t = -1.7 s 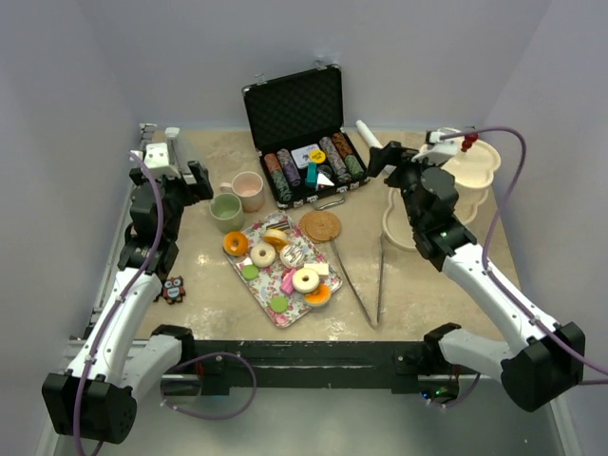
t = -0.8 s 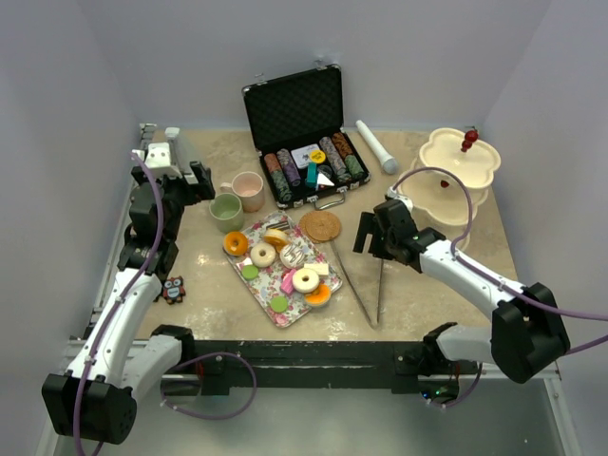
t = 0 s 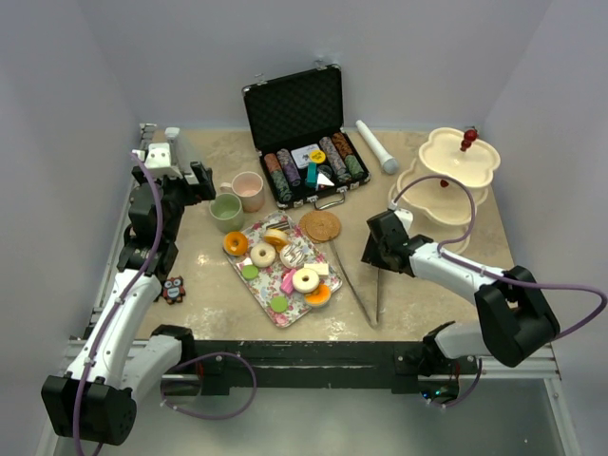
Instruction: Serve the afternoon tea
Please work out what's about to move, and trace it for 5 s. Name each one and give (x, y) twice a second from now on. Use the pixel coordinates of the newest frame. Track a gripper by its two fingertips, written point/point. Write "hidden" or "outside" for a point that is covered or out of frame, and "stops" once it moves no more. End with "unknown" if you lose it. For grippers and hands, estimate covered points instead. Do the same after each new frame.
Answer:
metal tongs: (365, 278) (354, 271) (345, 226) (343, 211) (346, 222) (347, 229) (346, 232) (344, 234) (342, 235) stops
robot's left gripper: (173, 171)/(210, 169) (174, 171)/(211, 169) (175, 171)/(212, 169) (178, 172)/(214, 171) (180, 172)/(216, 171) (181, 172)/(217, 171) (186, 172)/(221, 173) (188, 172)/(223, 173) stops
robot's right gripper: (367, 257)/(382, 262) (371, 257)/(372, 257) (364, 214)/(364, 214) (350, 193)/(350, 192) (348, 203)/(354, 200) (336, 214)/(366, 207) (333, 226)/(361, 219) (329, 230)/(358, 222) (327, 230)/(356, 222) stops

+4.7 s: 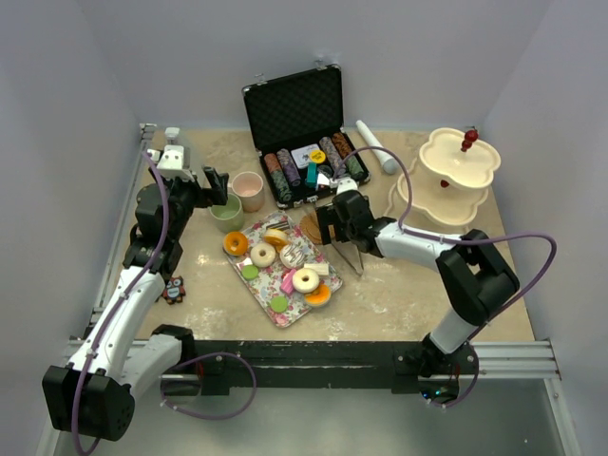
metal tongs: (341, 237) (341, 237) (341, 238) (342, 236) (337, 230) (319, 246) (310, 254) (310, 255) (311, 255) (309, 247) (314, 233)
orange glazed donut: (275, 237) (275, 237) (275, 237) (275, 237) (275, 237) (275, 237) (275, 237) (275, 237) (275, 237) (275, 235) (285, 226)
robot's right gripper: (324, 233)/(353, 225) (323, 233)/(353, 225) (323, 234)/(351, 228) (330, 238)/(350, 233) (325, 226)/(346, 220) (310, 241)/(328, 233) (300, 256)/(317, 244) (301, 259)/(317, 246) (302, 259)/(316, 248) (302, 253)/(311, 245) (304, 231)/(313, 226)

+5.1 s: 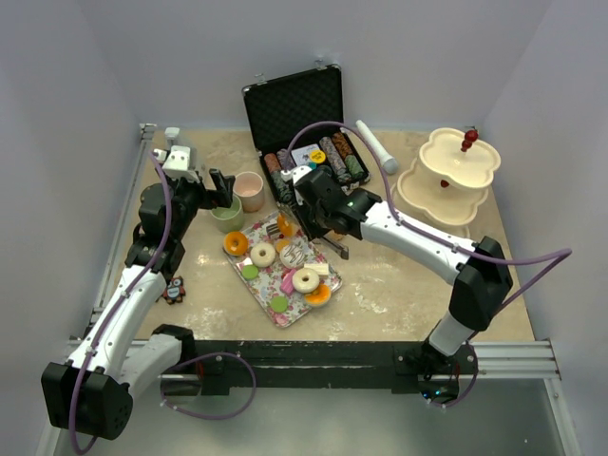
metal tongs: (314, 231) (356, 205) (372, 205) (380, 210) (387, 211) (390, 213) (391, 215) (391, 216) (375, 214) (353, 217) (318, 232)
orange glazed donut: (287, 224) (341, 189) hidden hidden hidden hidden hidden hidden hidden hidden hidden
robot's right gripper: (307, 230)/(315, 224) (352, 200)/(360, 197) (373, 199)/(381, 196) (377, 204)/(384, 201) (384, 202)/(390, 199) (389, 205)/(395, 203) (386, 208)/(401, 201) (382, 209)/(400, 201) (366, 209)/(385, 201) (345, 206)/(363, 199) (308, 229)/(321, 220)

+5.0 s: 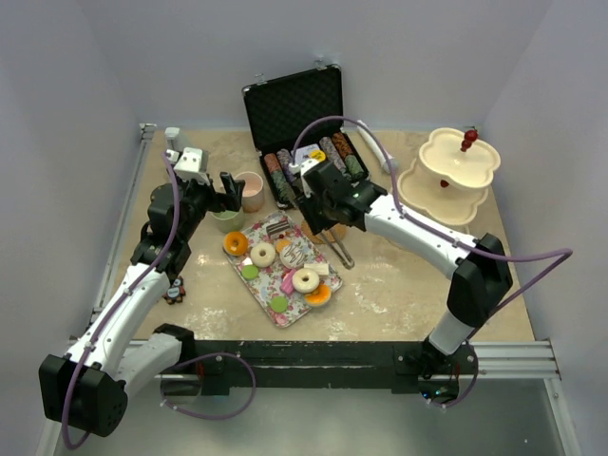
metal tongs: (319, 231) (290, 253) (283, 257) (275, 261) (268, 264) (268, 264) (265, 268) (263, 272) (262, 274) (260, 279) (259, 281)
robot's right gripper: (311, 225)/(325, 217) (281, 256)/(292, 245) (261, 268)/(272, 258) (257, 271)/(270, 259) (258, 266)/(273, 254) (258, 267)/(274, 254) (254, 269)/(271, 256) (253, 276)/(270, 262) (252, 283)/(271, 267) (254, 293)/(278, 269) (255, 297)/(278, 272)

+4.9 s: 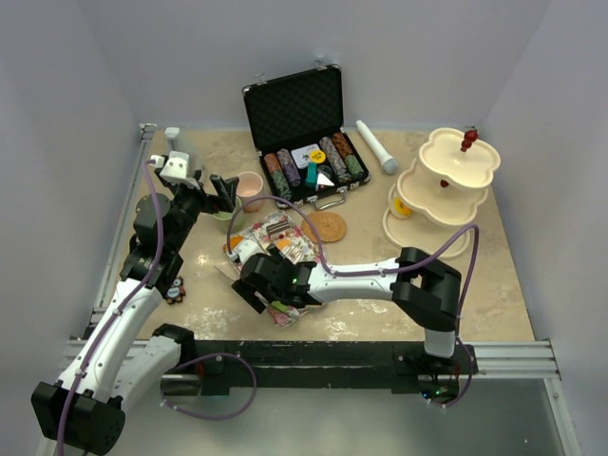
metal tongs: (259, 281) (259, 281) (258, 280) (257, 273) (261, 263) (264, 259) (265, 259) (266, 259) (273, 251) (328, 191) (389, 133)
orange glazed donut: (238, 247) (238, 247) (238, 247) (237, 248) (238, 247) (239, 247) (240, 246) (240, 246) (249, 236) (311, 160) (387, 94)
white glazed donut: hidden (265, 255) (264, 255) (265, 255) hidden hidden hidden hidden hidden (260, 242) (263, 250)
robot's right gripper: (255, 297)/(278, 271) (258, 307)/(279, 280) (258, 307)/(279, 283) (259, 303)/(275, 284) (262, 280)/(277, 265) (261, 271)/(277, 256) (262, 275)/(278, 261) (266, 278)/(278, 267) (273, 275)/(284, 265) (322, 207)/(337, 203) (384, 141)/(401, 141)

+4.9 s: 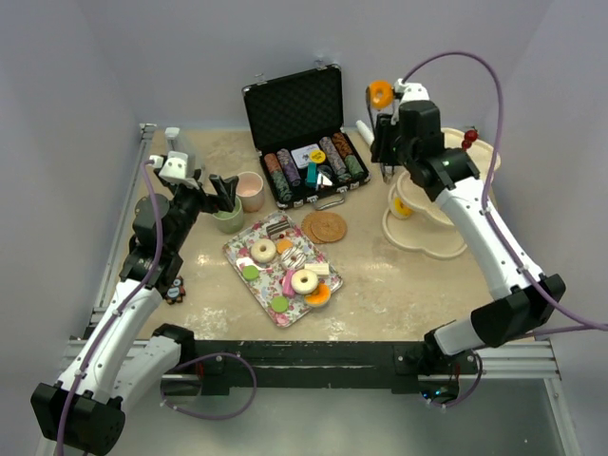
metal tongs: (384, 133) (430, 133) (429, 153) (431, 158) (433, 159) (415, 161) (308, 202) (293, 237) (293, 242) stops
orange glazed donut: (380, 94) (438, 90) (438, 114) (442, 122) hidden (449, 139) stops
robot's left gripper: (202, 170)/(237, 176) (186, 174)/(222, 172) (174, 178)/(211, 171) (182, 176)/(218, 173) (186, 176)/(222, 174) stops
robot's right gripper: (375, 147)/(391, 147) (417, 146)/(435, 149) (418, 167)/(435, 170) (423, 173)/(441, 176) (420, 173)/(448, 178) (414, 162)/(437, 165) (300, 217)/(317, 209) (290, 255)/(309, 247) (290, 256)/(309, 249) stops

